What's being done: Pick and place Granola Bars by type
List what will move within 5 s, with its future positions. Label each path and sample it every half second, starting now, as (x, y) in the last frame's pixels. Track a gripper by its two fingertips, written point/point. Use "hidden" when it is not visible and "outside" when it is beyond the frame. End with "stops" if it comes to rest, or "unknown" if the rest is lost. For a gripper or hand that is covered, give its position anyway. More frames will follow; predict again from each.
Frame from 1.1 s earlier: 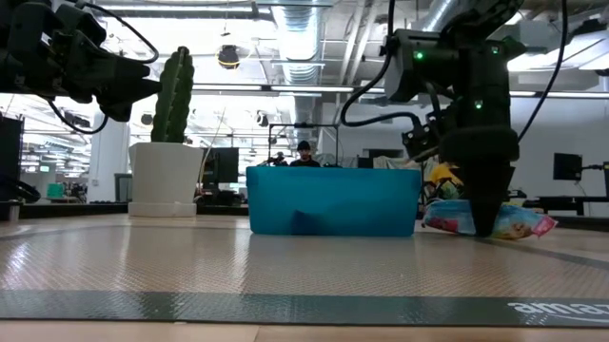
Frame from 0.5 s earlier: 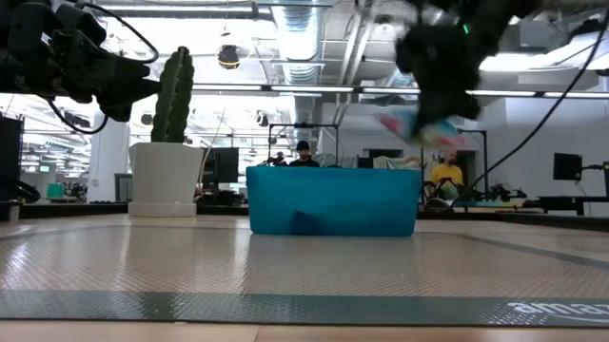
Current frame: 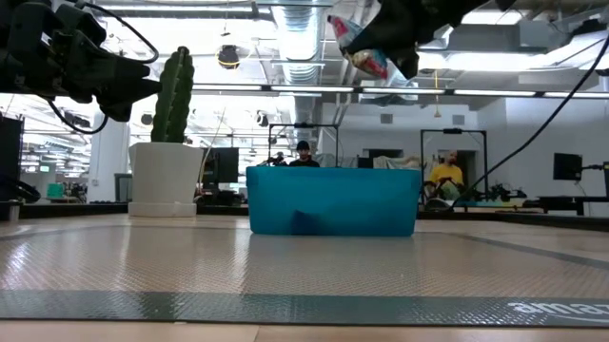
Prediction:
colorful granola bar packet: (360, 48) (359, 81) (330, 143) hidden hidden hidden hidden hidden hidden hidden hidden
robot's right gripper: (350, 52)/(351, 55) (355, 78)/(355, 80) (352, 132)/(351, 135) (347, 112)/(343, 123) (383, 47)/(376, 64) (450, 51)/(440, 67) (483, 63)/(472, 80) (493, 79)/(481, 92) stops

